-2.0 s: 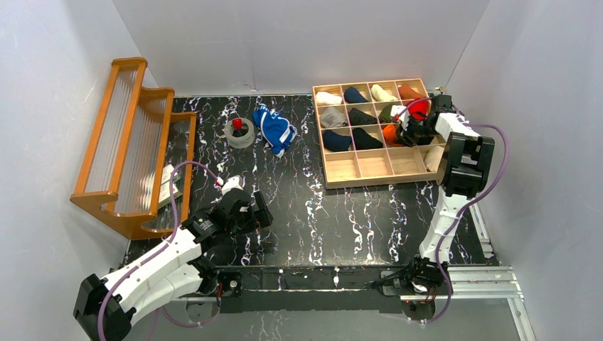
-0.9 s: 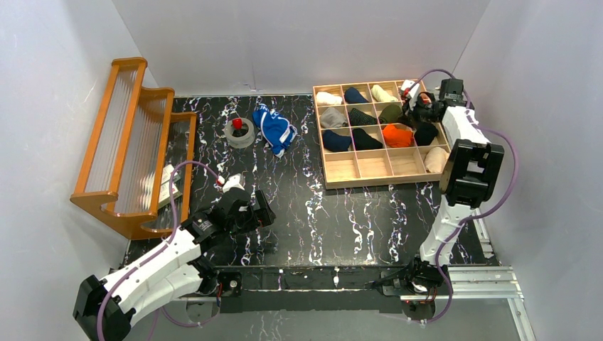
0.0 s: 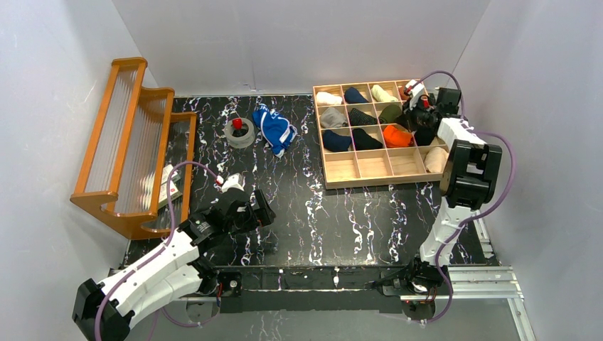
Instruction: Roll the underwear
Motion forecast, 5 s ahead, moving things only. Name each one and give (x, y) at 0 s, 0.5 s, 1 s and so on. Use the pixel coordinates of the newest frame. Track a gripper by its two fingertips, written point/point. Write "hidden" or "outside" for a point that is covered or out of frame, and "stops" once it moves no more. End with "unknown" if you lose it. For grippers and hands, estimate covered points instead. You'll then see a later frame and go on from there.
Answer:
robot's left gripper: (252, 222)/(275, 215) (252, 221)/(275, 215) (254, 216)/(278, 212) (254, 213)/(278, 209) (242, 193)/(268, 188) (225, 197)/(252, 188) (226, 206)/(253, 197) stops
robot's right gripper: (394, 119)/(394, 119) (387, 130)/(387, 130) (400, 131)/(400, 131) (400, 137)/(400, 136) (352, 107)/(365, 104) (289, 135)/(301, 134) (274, 145)/(287, 141) (275, 141)/(288, 137) (273, 127)/(295, 121) (280, 133)/(297, 131) (285, 134)/(286, 134)

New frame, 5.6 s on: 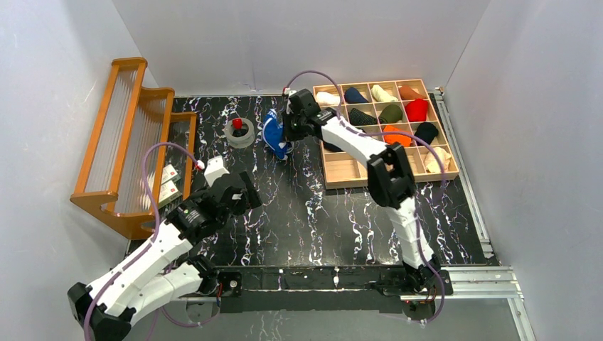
blue underwear with white trim: (276, 135) (280, 179) (283, 223) (284, 224) (282, 217) (266, 207) (261, 216) stops
robot's left gripper: (232, 204)/(258, 195) (227, 198)/(252, 186) (239, 198)/(265, 191) (253, 201)/(278, 199) (266, 200)/(278, 200) (271, 174)/(271, 174) (246, 183)/(246, 183) (235, 194)/(235, 194) stops
robot's right gripper: (281, 139)/(281, 139) (275, 213)/(284, 209) (294, 217)/(316, 211) (309, 235)/(326, 237) (301, 239)/(306, 240) (309, 225)/(309, 225) (292, 224)/(310, 224) (293, 215)/(311, 220) (293, 208)/(307, 216) (295, 207)/(306, 215) (298, 207)/(298, 207)

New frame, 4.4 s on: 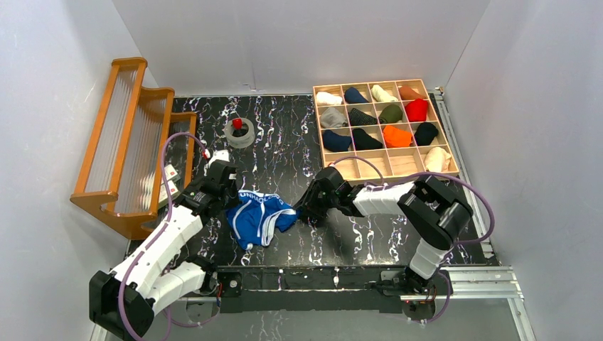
blue underwear with white trim: (260, 218) (261, 216) (267, 210) (271, 223) (271, 225) (271, 225) (271, 225) (270, 225) (269, 223) (269, 208) (267, 181)
robot's left gripper: (235, 198)/(235, 198) (233, 196)/(233, 196) (236, 200)/(238, 200) (222, 201)/(248, 193) (218, 200)/(244, 195) (223, 200)/(245, 197) (222, 199)/(244, 197) (229, 204)/(240, 204) (233, 197)/(233, 197) (224, 168)/(224, 168) (200, 180)/(200, 180)
robot's right gripper: (294, 208)/(301, 213) (296, 194)/(296, 194) (298, 198)/(306, 195) (308, 196)/(327, 195) (308, 204)/(326, 205) (309, 205)/(320, 206) (308, 204)/(319, 205) (310, 205)/(316, 205) (310, 198)/(310, 198) (310, 176)/(310, 176) (325, 174)/(325, 174)

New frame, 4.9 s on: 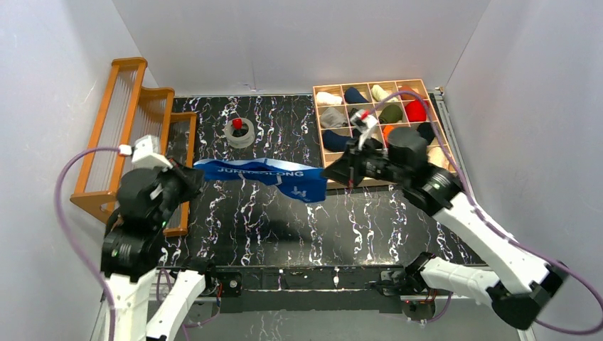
blue underwear with white trim: (267, 176) (266, 209) (268, 198) (269, 190) (270, 190) (274, 205) stops
robot's left gripper: (203, 168)/(203, 168) (219, 180)/(219, 180) (224, 185)/(224, 185) (208, 180)/(229, 174) (229, 207)/(247, 198) (221, 220)/(237, 208) (218, 212)/(234, 197) (212, 221)/(228, 206) (217, 223)/(224, 215) (223, 220)/(223, 219) (224, 220)/(224, 219)
robot's right gripper: (320, 171)/(320, 171) (306, 167)/(306, 167) (304, 163)/(304, 163) (294, 153)/(308, 151) (298, 188)/(302, 188) (299, 211)/(301, 210) (299, 220)/(308, 218) (261, 189)/(270, 187) (238, 183)/(243, 182) (233, 182)/(238, 181) (230, 182)/(240, 180)

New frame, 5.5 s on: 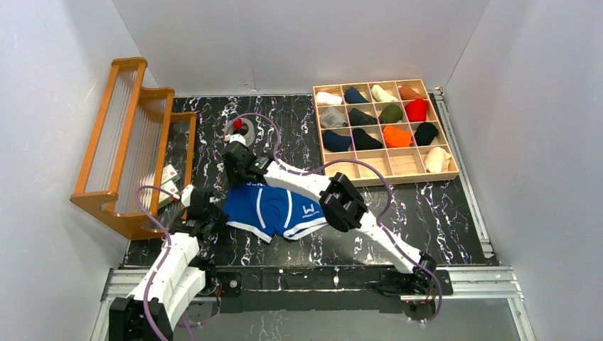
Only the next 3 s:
blue underwear with white trim: (276, 207) (276, 205) (274, 202) (276, 198) (281, 195) (284, 194) (289, 195)
robot's left gripper: (226, 219)/(226, 218) (226, 219)/(226, 219) (224, 206)/(224, 206) (238, 199)/(238, 199) (269, 199)/(269, 199) (294, 203)/(294, 203) (305, 205)/(306, 205)
robot's right gripper: (229, 181)/(238, 179) (233, 179)/(235, 179) (230, 177)/(230, 177) (249, 160)/(250, 160) (281, 162)/(281, 162) (295, 162)/(296, 163) (308, 167)/(310, 167)

